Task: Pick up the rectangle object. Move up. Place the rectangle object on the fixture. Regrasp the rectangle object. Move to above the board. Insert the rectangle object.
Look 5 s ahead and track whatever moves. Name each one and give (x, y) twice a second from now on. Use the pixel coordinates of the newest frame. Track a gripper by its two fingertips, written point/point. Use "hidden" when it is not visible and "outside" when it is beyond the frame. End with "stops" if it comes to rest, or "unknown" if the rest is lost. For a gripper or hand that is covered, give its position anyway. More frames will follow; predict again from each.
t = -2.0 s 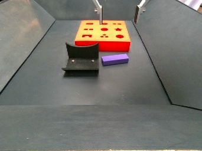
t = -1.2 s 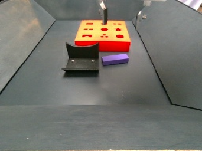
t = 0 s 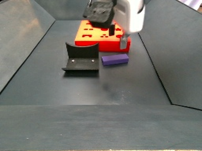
purple rectangular block: (115, 60) (115, 60) (115, 60) (115, 60) (115, 61) (115, 62) (114, 61) (115, 51) (116, 41) (118, 25) (117, 16)
gripper: (111, 36)/(122, 47) (112, 41)/(117, 53) (112, 51)/(116, 64) (112, 56)/(116, 69) (113, 60)/(115, 66) (112, 60)/(114, 66) (111, 60)/(113, 66) (112, 50)/(115, 56) (112, 41)/(115, 47) (114, 26)/(117, 30) (112, 17)/(117, 22)

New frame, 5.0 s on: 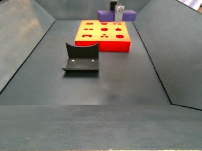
purple rectangular block: (117, 16) (100, 24) (97, 21) (93, 19) (85, 14) (81, 16) (82, 27) (83, 43) (82, 53) stops
gripper: (112, 17)/(117, 22) (96, 24)/(105, 30) (92, 25)/(104, 29) (87, 20)/(100, 23) (76, 14)/(88, 16) (74, 13)/(87, 14) (76, 24)/(88, 24) (77, 45)/(87, 45) (71, 52)/(92, 52) (67, 38)/(91, 38) (65, 23)/(91, 22)

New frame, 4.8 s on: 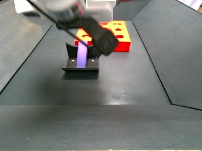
gripper: (65, 28)/(91, 27) (66, 8)/(92, 6) (66, 5)/(92, 3) (66, 7)/(92, 4) (66, 6)/(93, 4) (66, 5)/(94, 4) (66, 4)/(94, 3) (69, 17)/(96, 15) (72, 37)/(96, 35) (73, 50)/(95, 47) (72, 52)/(94, 50)

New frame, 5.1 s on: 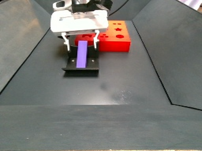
purple rectangular block: (82, 55) (86, 47) (90, 28) (95, 8) (99, 0) hidden hidden hidden hidden hidden (92, 1)
gripper: (72, 52)/(94, 50) (81, 47)/(91, 46) (85, 26)/(96, 27) (89, 7)/(101, 8) outside outside outside outside outside outside outside

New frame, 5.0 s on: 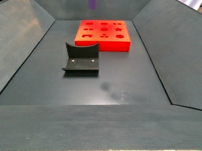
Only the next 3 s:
purple rectangular block: (92, 1) (89, 7) (88, 12) (88, 13) (89, 14) (91, 18) (92, 23)
gripper: outside (85, 5)/(92, 6) (84, 11)/(91, 11) (84, 12)/(92, 12) (84, 12)/(92, 12) (87, 16)/(94, 17) (88, 22)/(95, 22)

